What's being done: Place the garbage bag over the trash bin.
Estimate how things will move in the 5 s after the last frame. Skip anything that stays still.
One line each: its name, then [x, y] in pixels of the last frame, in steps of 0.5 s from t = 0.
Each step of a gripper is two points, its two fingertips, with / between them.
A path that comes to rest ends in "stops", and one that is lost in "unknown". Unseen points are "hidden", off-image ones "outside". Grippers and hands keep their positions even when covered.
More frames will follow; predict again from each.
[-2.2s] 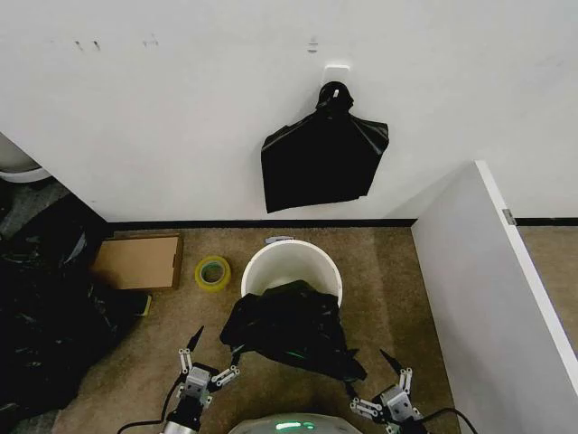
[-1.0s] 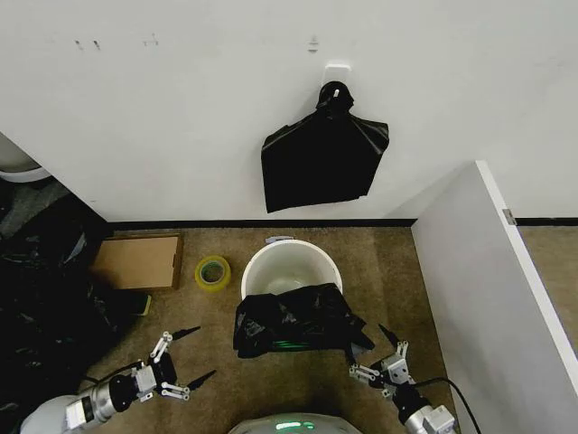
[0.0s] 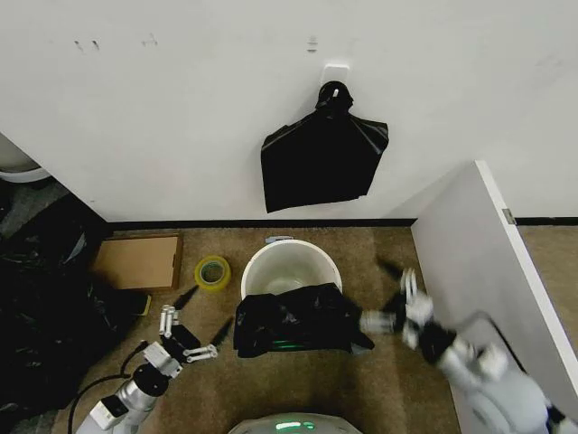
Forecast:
black garbage bag: [299, 322] [299, 322] [298, 322] [296, 322] [292, 322] [284, 319] [295, 309] [292, 307] [291, 306] [288, 307] [287, 319]
white trash bin: [292, 289] [292, 289] [292, 289] [291, 289] [291, 290] [302, 290] [325, 291] [321, 293] [321, 294] [320, 293] [316, 306]
robot's left gripper: [195, 288]/[228, 317] [174, 296]/[210, 318] [166, 295]/[201, 315] [166, 294]/[202, 314] [164, 293]/[200, 312] [161, 290]/[197, 309] stops
robot's right gripper: [377, 257]/[347, 288] [325, 229]/[301, 253] [315, 232]/[296, 255] [315, 242]/[305, 252] [316, 254]/[316, 254] [341, 287]/[341, 287] [370, 306]/[369, 305] [362, 306]/[361, 305] [360, 312]/[359, 311] [362, 307]/[362, 306] [360, 320]/[359, 320]

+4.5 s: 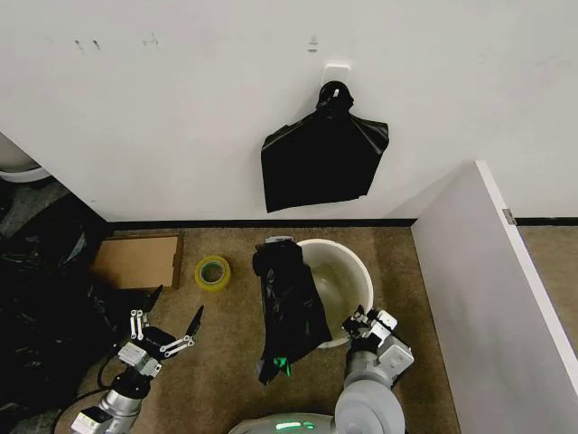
black garbage bag: [288, 307] [287, 319] [288, 326] [289, 327] [289, 327] [288, 326] [288, 326] [288, 327] [289, 330] [290, 328] [295, 325]
white trash bin: [320, 293] [316, 306] [317, 312] stops
robot's left gripper: [162, 288]/[199, 307] [162, 288]/[200, 308] [161, 288]/[199, 308] [164, 288]/[202, 308] [163, 287]/[201, 307] [169, 286]/[206, 307] [213, 292]/[245, 318] [223, 278]/[252, 290] [236, 294]/[265, 311] [236, 305]/[267, 317] [243, 312]/[274, 329]
robot's right gripper: [362, 307]/[362, 306] [360, 320]/[359, 320] [360, 324]/[352, 316] [342, 292]/[306, 293] [295, 308]/[260, 326] [298, 307]/[282, 314] [297, 304]/[297, 304] [299, 305]/[299, 305] [300, 302]/[300, 302] [309, 295]/[309, 295] [325, 292]/[324, 292]

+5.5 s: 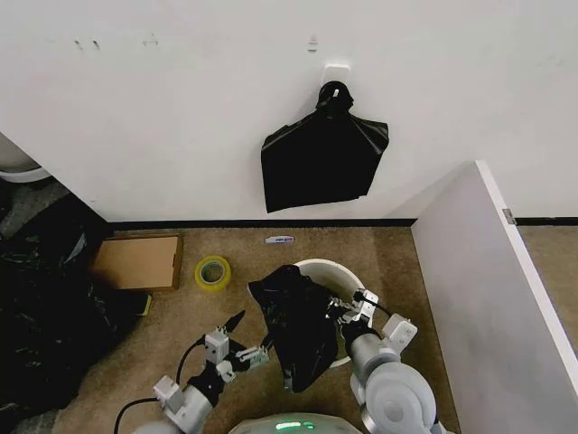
black garbage bag: [296, 325] [294, 325] [294, 326] [295, 327] [284, 324] [269, 308] [280, 297] [288, 290] [284, 278] [274, 268] [273, 262]
white trash bin: [318, 313] [318, 313] [318, 313] [321, 315] [308, 326] [283, 316] [286, 318] [286, 313] [284, 296] [272, 276] [270, 269]
robot's left gripper: [246, 311]/[277, 324] [259, 309]/[290, 313] [272, 316]/[302, 320] [278, 317]/[301, 319] [274, 314]/[279, 314] [242, 297]/[243, 297] [246, 294]/[246, 294] [244, 287]/[244, 287] [237, 269]/[237, 269] [226, 247]/[226, 247] [227, 244]/[228, 244]
robot's right gripper: [329, 291]/[329, 291] [320, 293]/[320, 293] [322, 293]/[322, 293] [322, 297]/[322, 297] [321, 300]/[321, 300] [314, 291]/[314, 291] [338, 265]/[338, 265] [359, 262]/[359, 262] [350, 268]/[350, 268] [330, 273]/[329, 273] [329, 269]/[328, 270]

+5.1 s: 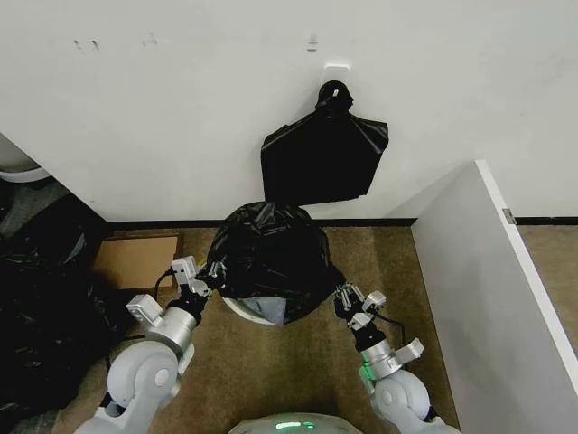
robot's right gripper: [332, 265]/[328, 266] [375, 276]/[356, 266] [359, 257]/[342, 246] [350, 267]/[321, 268] [299, 300]/[274, 345] [299, 300]/[288, 327] [295, 312]/[293, 317] [303, 310]/[298, 324] [298, 314]/[294, 329] [300, 318]/[300, 318] [300, 327]/[300, 327]

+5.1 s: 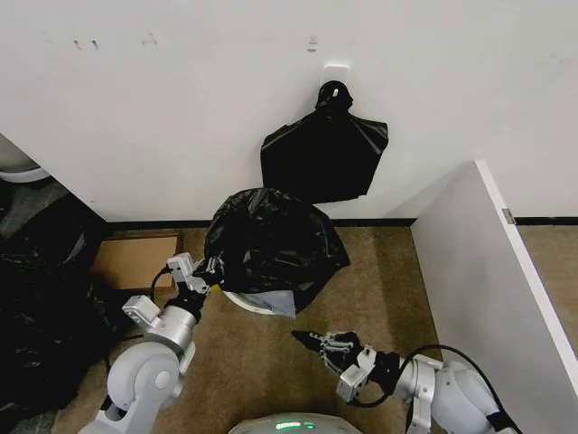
black garbage bag: [273, 250] [275, 252] [276, 253] [278, 253] [279, 252] [279, 251] [281, 250] [283, 250] [282, 253] [281, 258] [267, 263]
white trash bin: [271, 257] [274, 257] [275, 258] [276, 259] [277, 259] [279, 257] [284, 254] [289, 250] [286, 254] [282, 259] [268, 263]
robot's left gripper: [226, 241]/[226, 241] [229, 243]/[229, 243] [230, 243]/[231, 243] [232, 245]/[232, 245] [233, 245]/[233, 244] [233, 245]/[233, 245] [234, 245]/[234, 245] [239, 239]/[240, 239] [242, 246]/[242, 246] [237, 246]/[237, 246] [223, 248]/[223, 248]
robot's right gripper: [300, 331]/[300, 331] [299, 326]/[298, 331] [307, 309]/[303, 330] [307, 301]/[302, 330] [303, 302]/[301, 317] [306, 310]/[306, 310] [282, 343]/[282, 343] [297, 331]/[297, 331] [322, 305]/[322, 305] [340, 292]/[335, 305] [383, 225]/[342, 244]

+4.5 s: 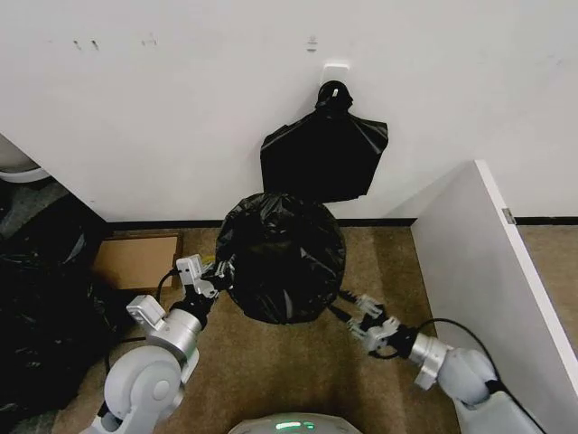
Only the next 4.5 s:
black garbage bag: [281, 258] [267, 263] [280, 263] [309, 284] [330, 288] [336, 295] [337, 298] [341, 310] [323, 299] [323, 296]
white trash bin: [282, 259] [268, 263] [281, 263] [309, 278] [329, 283] [336, 289] [337, 291] [341, 300] [322, 290] [323, 286]
robot's left gripper: [237, 246]/[237, 246] [223, 248]/[223, 248] [236, 247]/[236, 247] [271, 261]/[271, 261] [288, 265]/[288, 265] [289, 269]/[290, 269] [293, 273]/[293, 273] [294, 279]/[294, 279] [276, 269]/[277, 269] [275, 266]/[275, 266]
robot's right gripper: [340, 292]/[335, 305] [383, 225]/[342, 244] [321, 284]/[305, 286] [328, 279]/[328, 279] [332, 275]/[332, 275] [334, 271]/[334, 271] [336, 269]/[336, 269] [340, 262]/[340, 262] [335, 273]/[335, 273] [322, 289]/[322, 289]

